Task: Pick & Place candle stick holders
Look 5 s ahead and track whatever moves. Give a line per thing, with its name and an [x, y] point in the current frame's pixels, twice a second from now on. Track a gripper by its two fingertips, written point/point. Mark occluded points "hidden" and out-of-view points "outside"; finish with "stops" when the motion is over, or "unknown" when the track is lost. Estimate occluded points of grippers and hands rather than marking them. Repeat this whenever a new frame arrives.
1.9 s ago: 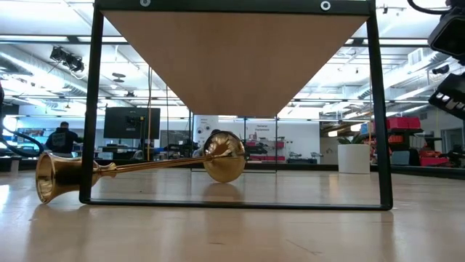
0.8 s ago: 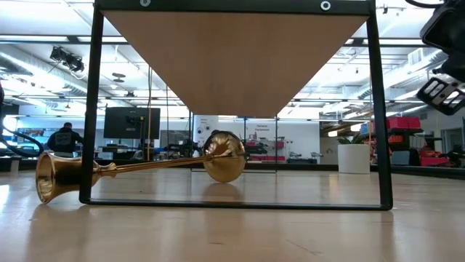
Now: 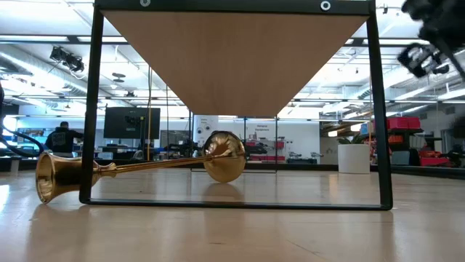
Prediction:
robot's left gripper: outside outside outside outside outside outside outside outside outside outside [200, 5]/[199, 4]
robot's right gripper: [421, 23]/[420, 23] outside outside outside outside outside outside outside outside outside outside

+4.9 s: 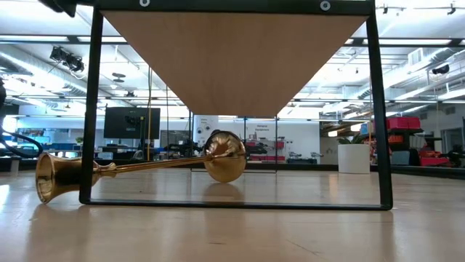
robot's left gripper: [198, 2]/[197, 1] [212, 24]/[212, 23] [210, 21]/[210, 20] [210, 22]/[210, 19] [210, 28]/[210, 16] [207, 26]/[204, 2] [174, 17]/outside [112, 24]/outside outside outside outside

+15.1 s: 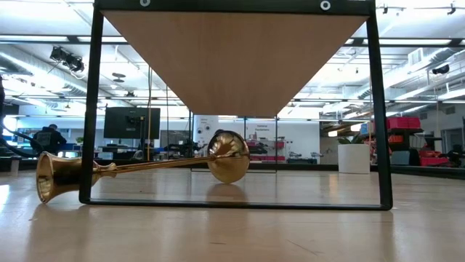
robot's left gripper: outside outside outside outside outside outside outside outside outside [58, 58]/[25, 55] [70, 98]/[39, 110]
robot's right gripper: outside outside [265, 9]/[265, 9] [263, 28]/[263, 28] [264, 28]/[264, 29] [258, 31]/[258, 32] [258, 27]/[259, 35] [266, 5]/[267, 20] outside/[287, 12] outside outside

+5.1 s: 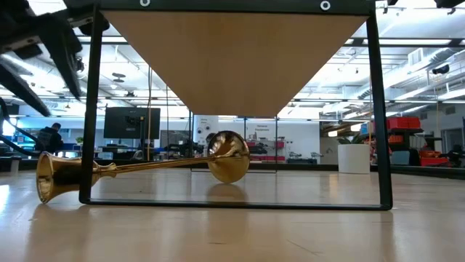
gold candlestick holder: [143, 167] [143, 167] [143, 167] [143, 167] [143, 167] [143, 167] [143, 167] [143, 167] [145, 167] [149, 167] [155, 167]
wooden shelf with black metal frame: [236, 95] [236, 95] [236, 95] [236, 95] [236, 95] [236, 95] [236, 95] [238, 95] [243, 95] stops
robot's left gripper: [80, 100]/[52, 114] [109, 131]/[88, 147] [160, 120]/[148, 134] [121, 139]/[107, 152] [80, 150]/[65, 163] [62, 111]/[46, 131] [60, 108]/[26, 133] [67, 107]/outside [106, 136]/[42, 177] [100, 154]/[28, 189] [118, 158]/[55, 186]

